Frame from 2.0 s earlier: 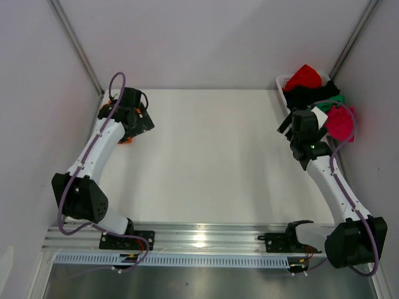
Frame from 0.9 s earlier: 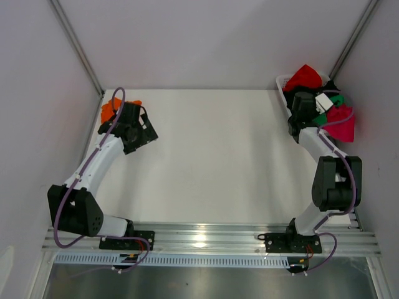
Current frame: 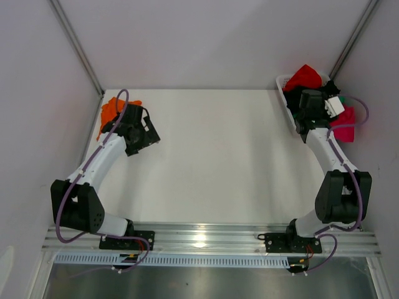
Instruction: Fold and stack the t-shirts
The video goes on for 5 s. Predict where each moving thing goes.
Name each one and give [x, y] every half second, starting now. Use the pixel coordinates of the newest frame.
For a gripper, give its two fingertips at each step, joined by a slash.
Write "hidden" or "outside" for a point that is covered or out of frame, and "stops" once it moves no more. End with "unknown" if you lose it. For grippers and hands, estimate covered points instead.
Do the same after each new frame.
green t-shirt: [317, 108] [317, 108] [317, 108] [317, 108] [317, 108] [316, 108] [311, 106] [281, 91] [255, 93] [238, 112] [228, 140]
robot's left gripper: [139, 151]/[157, 142] [138, 154]/[156, 145] [140, 156]/[158, 147] [140, 157]/[158, 148] [140, 157]/[157, 148] [138, 158]/[156, 149] [139, 159]/[157, 150] [144, 162]/[161, 154] [149, 162]/[166, 156] [156, 161]/[173, 155] [156, 160]/[173, 153]
robot's right gripper: [313, 107]/[320, 118] [307, 120]/[311, 132] [323, 102]/[325, 116] [303, 113]/[305, 125] [302, 109]/[304, 121] [304, 114]/[304, 114] [301, 101]/[301, 101] [267, 62]/[267, 62] [260, 38]/[260, 38] [242, 45]/[242, 45] [223, 93]/[223, 93]

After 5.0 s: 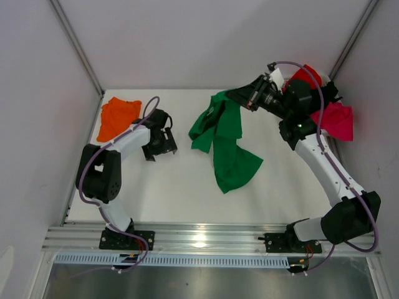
green t-shirt: [227, 143] [257, 145] [232, 150] [225, 157] [219, 164] [222, 170] stops
robot's left gripper: [156, 160]/[173, 153] [158, 160]/[175, 154] [158, 158]/[175, 152] [160, 158]/[177, 152] [161, 158]/[177, 152] [160, 159]/[177, 153] [162, 161]/[179, 155] stops
robot's right gripper: [226, 93]/[226, 93] [258, 96]/[258, 96] [200, 107]/[200, 107] [179, 108]/[179, 108] [242, 119]/[242, 119] [239, 136]/[245, 141] [259, 135]/[269, 138] [225, 174]/[234, 173] [218, 207]/[227, 204] [210, 209]/[219, 207] [217, 207]/[225, 205]

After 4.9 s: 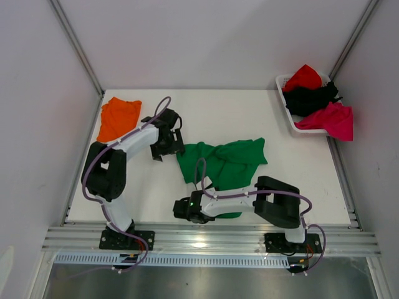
green t-shirt: [223, 171] [223, 170] [221, 166] [223, 160] [237, 132] [244, 125] [244, 128] stops
robot's left gripper: [163, 160]/[181, 155] [162, 159]/[180, 155] [163, 159]/[181, 155] [166, 161]/[183, 157] [169, 164]/[187, 160] [177, 162]/[194, 157] [218, 149]/[234, 153] [213, 150]/[228, 158] [219, 154]/[230, 161] [225, 160]/[226, 161] [222, 159]/[222, 159]
robot's right gripper: [217, 207]/[225, 205] [226, 207]/[226, 207] [235, 157]/[235, 157] [265, 121]/[265, 121] [270, 48]/[270, 48] [269, 51]/[269, 51] [267, 57]/[267, 57] [267, 61]/[267, 61] [266, 64]/[266, 64] [269, 66]/[269, 66] [268, 68]/[268, 68]

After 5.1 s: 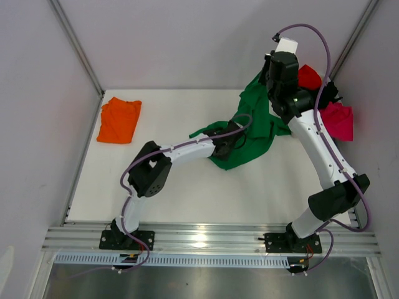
green t-shirt: [244, 130] [244, 131] [245, 131] [245, 131] [246, 132] [246, 132] [245, 133] [239, 131] [220, 127] [225, 129] [226, 142]
robot's left gripper: [220, 155]/[220, 155] [211, 113]/[216, 115] [217, 146]/[229, 152] [225, 151]/[236, 157] [223, 150]/[234, 156] [223, 153]/[227, 155] [222, 152]/[222, 152] [192, 113]/[192, 113] [164, 98]/[164, 98] [128, 95]/[128, 95] [94, 112]/[94, 112]
robot's right gripper: [268, 68]/[268, 68] [270, 70]/[270, 70] [271, 72]/[271, 72] [269, 73]/[269, 73] [273, 78]/[273, 78] [274, 81]/[274, 81] [273, 84]/[273, 84] [284, 81]/[284, 81] [304, 77]/[304, 77] [333, 82]/[333, 82] [373, 85]/[373, 85]

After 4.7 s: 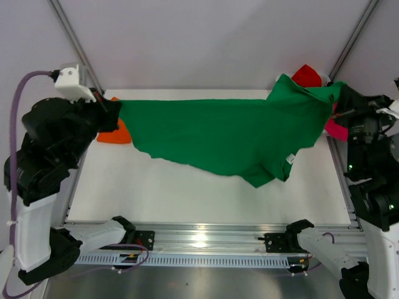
green t-shirt: [232, 131] [222, 148] [222, 154] [226, 140] [227, 133] [230, 165] [223, 175] [216, 159] [215, 149] [215, 139] [230, 189]
robot's left gripper: [118, 102]/[118, 102] [87, 116]/[87, 116] [123, 98]/[123, 98] [143, 110]/[143, 110] [116, 108]/[116, 108] [93, 136]/[93, 136] [121, 104]/[121, 104] [132, 117]/[132, 117] [136, 121]/[136, 121] [108, 121]/[108, 121] [118, 126]/[118, 126]
robot's right gripper: [347, 85]/[347, 85] [381, 85]/[381, 85] [348, 77]/[348, 77] [317, 81]/[317, 81] [339, 85]/[339, 85] outside [347, 85]/[347, 85] [305, 88]/[305, 88] [301, 93]/[301, 93] [325, 92]/[325, 92] [363, 115]/[363, 115]

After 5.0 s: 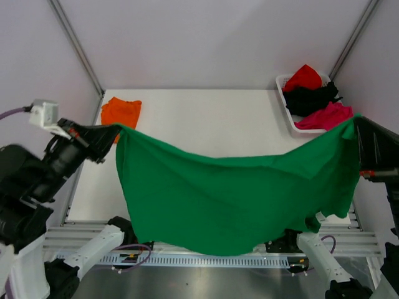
green t-shirt: [232, 194] [216, 176] [218, 178] [219, 179] [219, 179] [219, 179] [219, 179] [216, 179] stops
robot's left gripper: [120, 123]/[120, 123] [139, 111]/[139, 111] [161, 134]/[180, 135] [160, 132]/[181, 132] [173, 146]/[192, 144] [192, 153]/[210, 150] [201, 152]/[218, 148] [187, 159]/[205, 154] [164, 159]/[182, 152] [171, 157]/[189, 151] [177, 145]/[195, 138]
robot's right gripper: [360, 112]/[360, 112] [291, 90]/[291, 90] [274, 108]/[284, 113] [275, 114]/[285, 119] [260, 138]/[270, 143] [250, 151]/[259, 156] [250, 154]/[260, 159] [253, 152]/[262, 158] [256, 148]/[265, 154] [254, 150]/[264, 156] [253, 146]/[263, 152]

